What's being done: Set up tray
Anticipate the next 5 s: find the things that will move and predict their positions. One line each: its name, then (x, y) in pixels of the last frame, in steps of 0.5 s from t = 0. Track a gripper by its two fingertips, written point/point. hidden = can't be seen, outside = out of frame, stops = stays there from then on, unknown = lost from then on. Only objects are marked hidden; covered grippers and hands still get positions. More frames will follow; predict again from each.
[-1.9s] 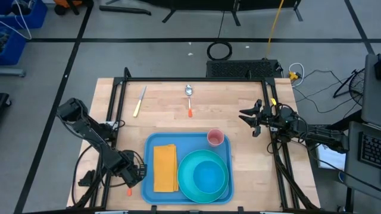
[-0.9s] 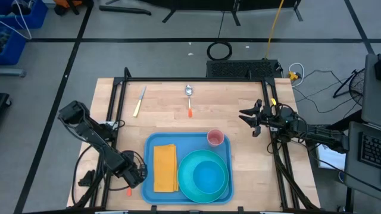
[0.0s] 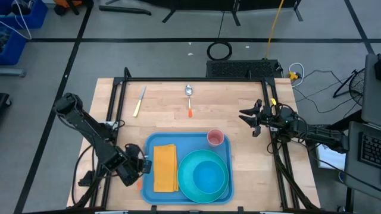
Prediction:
fork with orange handle: (142, 171) (159, 164) (161, 169) (160, 170) (158, 171) stops
robot's left gripper: (144, 166)/(144, 166) (162, 160)/(162, 160) (163, 166)/(163, 166) (160, 169)/(160, 169) (158, 168)/(159, 168) (155, 168)/(158, 169) (160, 151)/(165, 153) (178, 113)/(182, 114) (193, 104)/(197, 105) (194, 103)/(198, 104) (187, 106)/(192, 107)

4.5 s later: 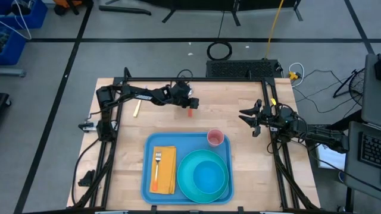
spoon with orange handle: (189, 101) (188, 101) (187, 101) (186, 101) (183, 101) (180, 100) (178, 99) (177, 117) (171, 144) (167, 160) (167, 161)
robot's left gripper: (194, 103)/(198, 104) (187, 106)/(192, 107) (182, 110)/(186, 111) (177, 114)/(181, 117) (174, 102)/(178, 104) (177, 102)/(181, 104) (176, 102)/(176, 102) (175, 118)/(176, 118) (170, 158)/(170, 158) (166, 168)/(166, 168) (169, 160)/(171, 161)

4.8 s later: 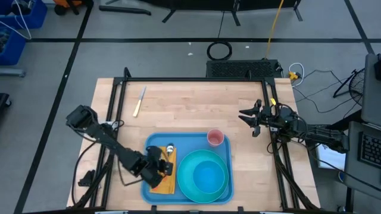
spoon with orange handle: (167, 160) (167, 162) (168, 164) (169, 165) (169, 162) (172, 154) (170, 149) (168, 146) (166, 144) stops
robot's left gripper: (167, 163)/(168, 163) (168, 158)/(172, 160) (166, 157)/(170, 158) (167, 159)/(171, 160) (171, 159)/(171, 159) (175, 152)/(175, 152) (173, 150)/(173, 150) (168, 148)/(168, 149) (168, 141)/(167, 141) (168, 141)/(167, 141) (169, 138)/(169, 138)
robot's right gripper: (239, 117)/(239, 113) (239, 117)/(239, 113) (239, 117)/(239, 113) (239, 117)/(239, 113) (239, 117)/(239, 113) (239, 117)/(239, 113) (239, 117)/(239, 113) (239, 117)/(239, 113) (248, 103)/(248, 100) (242, 102)/(243, 100) (206, 112)/(206, 107)

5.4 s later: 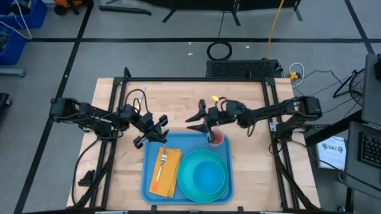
spoon with orange handle: (165, 144) (164, 145) (164, 146) (165, 146) (167, 146) (170, 142) (170, 142) (173, 140) (192, 132) stops
pink cup: (215, 138) (215, 138) (215, 138) (215, 138) (215, 138) (215, 138) (215, 138) (215, 139) (235, 149) (250, 153) (251, 144)
robot's left gripper: (166, 142)/(166, 142) (166, 142)/(166, 142) (165, 145)/(165, 145) (166, 144)/(166, 144) (167, 145)/(167, 145) (171, 140)/(171, 140) (172, 138)/(172, 138) (172, 136)/(172, 136) (173, 132)/(173, 132) (174, 129)/(174, 129) (178, 122)/(178, 122)
robot's right gripper: (187, 125)/(186, 120) (173, 133)/(171, 128) (171, 133)/(170, 127) (168, 132)/(166, 127) (165, 136)/(164, 130) (169, 135)/(168, 130) (171, 138)/(170, 133) (174, 145)/(172, 140) (177, 152)/(175, 147) (187, 137)/(187, 132) (193, 130)/(193, 126)

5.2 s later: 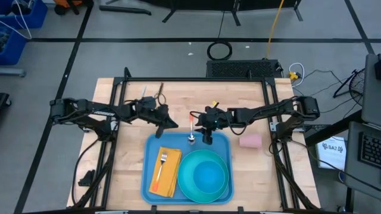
spoon with orange handle: (191, 129) (191, 129) (191, 129) (191, 129) (191, 129) (192, 129) (193, 127) (196, 121) (193, 123) (177, 130) (168, 155)
pink cup: (251, 141) (251, 140) (251, 145) (250, 151) (250, 155) (250, 149) (251, 143) (251, 141) (251, 146) (250, 152) (250, 153)
robot's left gripper: (178, 126)/(178, 126) (178, 110)/(178, 115) (191, 111)/(189, 116) (189, 119)/(185, 122) (193, 122)/(188, 125) (194, 124)/(189, 126) (192, 121)/(192, 121) (196, 121)/(196, 121) (197, 122)/(197, 122) (178, 134)/(178, 134) (166, 162)/(166, 162)
robot's right gripper: (195, 130)/(195, 126) (202, 129)/(202, 125) (209, 129)/(209, 124) (209, 129)/(209, 125) (209, 129)/(209, 125) (208, 128)/(209, 124) (208, 128)/(209, 124) (207, 127)/(207, 123) (209, 118)/(210, 114) (209, 117)/(210, 113) (209, 115)/(210, 110)

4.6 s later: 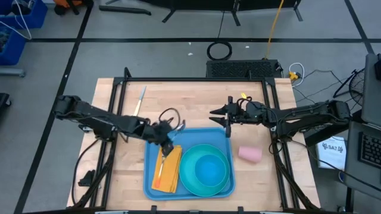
spoon with orange handle: (173, 136) (167, 160) (167, 171) (168, 171) (169, 169) (170, 167) (170, 166) (171, 167) (169, 168) (168, 169) (166, 169)
pink cup: (250, 153) (250, 153) (251, 146) (251, 142) (251, 144) (251, 150) (250, 153) (250, 150) (251, 148) stops
robot's left gripper: (174, 141)/(174, 141) (167, 165)/(167, 165) (160, 173)/(160, 173) (159, 171)/(159, 171) (162, 172)/(163, 173) (166, 169)/(170, 171) (165, 164)/(169, 166) (172, 159)/(172, 160) (172, 162)/(172, 162) (168, 162)/(168, 162) (160, 162)/(160, 162)

